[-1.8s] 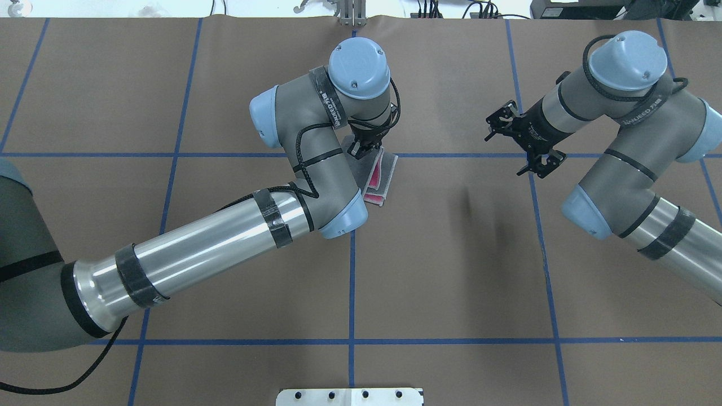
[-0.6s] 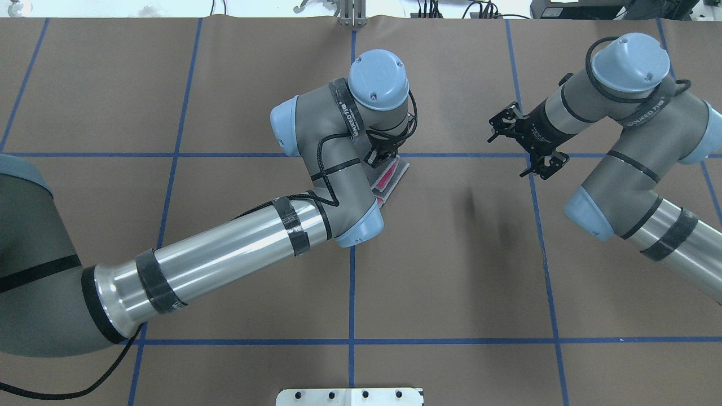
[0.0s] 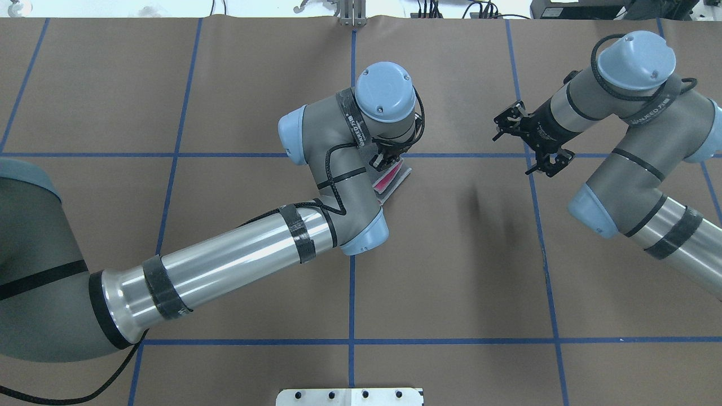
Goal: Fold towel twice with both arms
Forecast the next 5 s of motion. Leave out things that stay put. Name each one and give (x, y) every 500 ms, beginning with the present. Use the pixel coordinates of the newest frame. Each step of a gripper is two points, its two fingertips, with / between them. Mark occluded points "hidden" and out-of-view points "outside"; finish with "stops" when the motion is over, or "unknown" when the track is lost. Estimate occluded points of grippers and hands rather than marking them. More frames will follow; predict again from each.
robot's left gripper: (397, 156)/(402, 151) (394, 155)/(421, 123) (340, 154)/(369, 119) (295, 150)/(324, 114) (277, 150)/(307, 114) (272, 149)/(302, 113) (273, 150)/(303, 114) (288, 140)/(317, 106) (340, 140)/(369, 110) (362, 148)/(390, 119) (363, 152)/(391, 125)
robot's right gripper: (497, 140)/(527, 171) (495, 134)/(525, 165) (460, 115)/(487, 150) (413, 106)/(437, 142) (374, 120)/(390, 159) (351, 152)/(364, 190) (344, 152)/(356, 189) (383, 134)/(397, 173) (457, 108)/(475, 147) (480, 106)/(500, 144) (486, 107)/(505, 145)

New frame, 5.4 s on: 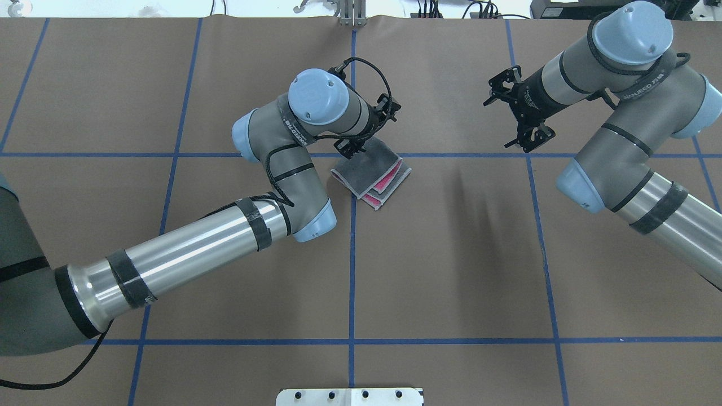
robot's left gripper: (364, 148)/(392, 121) (351, 153)/(379, 125) (343, 173)/(372, 146) (343, 177)/(372, 151) (326, 167)/(355, 140) (274, 157)/(303, 127) (252, 148)/(281, 116) stops
robot's right gripper: (487, 106)/(507, 144) (490, 101)/(509, 139) (490, 100)/(510, 138) (490, 100)/(510, 138) (485, 98)/(504, 137) (430, 104)/(444, 145) (360, 121)/(365, 164) (342, 152)/(344, 193) (348, 173)/(350, 208) (352, 177)/(354, 199) (355, 177)/(355, 187)

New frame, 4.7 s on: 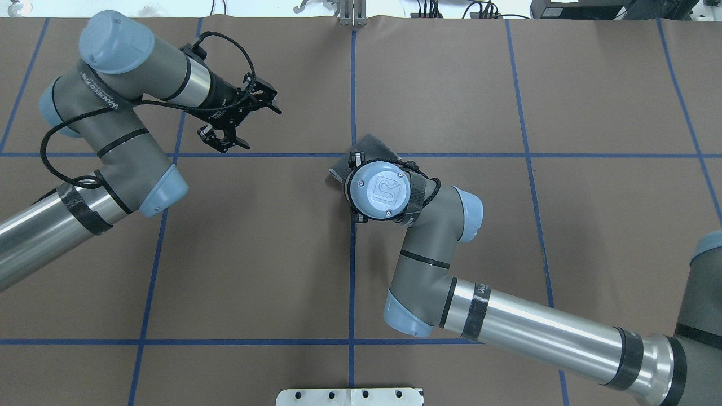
robot's left gripper: (250, 145)/(279, 114) (250, 146)/(278, 114) (250, 147)/(279, 115) (251, 147)/(279, 115) (251, 147)/(279, 115) (251, 147)/(279, 115) (242, 134)/(272, 102) (146, 130)/(181, 112) (9, 151)/(51, 153) outside outside
robot's right gripper: (353, 176)/(354, 197) (355, 178)/(356, 183) (357, 182)/(357, 182) (365, 187)/(365, 187) (371, 180)/(371, 180) (372, 166)/(375, 183) (401, 147)/(406, 165) (479, 142)/(501, 178) (585, 144)/(624, 165) (710, 146)/outside outside

